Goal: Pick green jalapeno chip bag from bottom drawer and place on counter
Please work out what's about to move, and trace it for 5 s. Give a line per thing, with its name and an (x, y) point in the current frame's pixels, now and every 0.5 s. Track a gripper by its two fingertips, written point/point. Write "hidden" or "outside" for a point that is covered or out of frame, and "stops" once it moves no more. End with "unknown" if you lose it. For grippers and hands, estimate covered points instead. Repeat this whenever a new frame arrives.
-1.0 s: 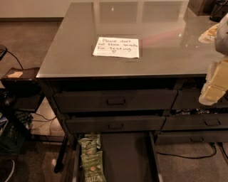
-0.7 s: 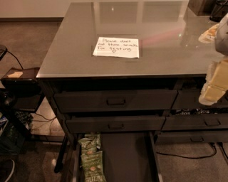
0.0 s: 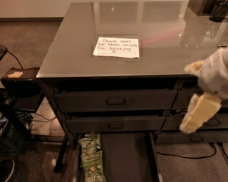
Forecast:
robot gripper: (184, 130)/(186, 69) (163, 152)/(167, 95) (143, 169)/(150, 117) (141, 171)/(147, 119) (136, 175)/(141, 127) (124, 175)/(130, 132) (114, 169)/(121, 130) (112, 172)/(119, 135) (110, 172)/(115, 135) (104, 171)/(108, 137) (99, 171)/(103, 140)

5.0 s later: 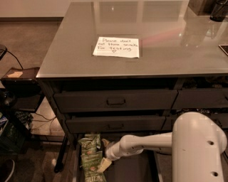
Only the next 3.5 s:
green jalapeno chip bag: (94, 168) (94, 168) (94, 168) (94, 168) (94, 168) (95, 170) (96, 171) (97, 172)
robot gripper: (99, 171)/(103, 140) (100, 173)/(103, 141) (100, 173)/(104, 143) (99, 173)/(102, 146) (98, 174)/(101, 148) (99, 170)/(100, 152) (99, 167)/(99, 156) (99, 164)/(99, 159)

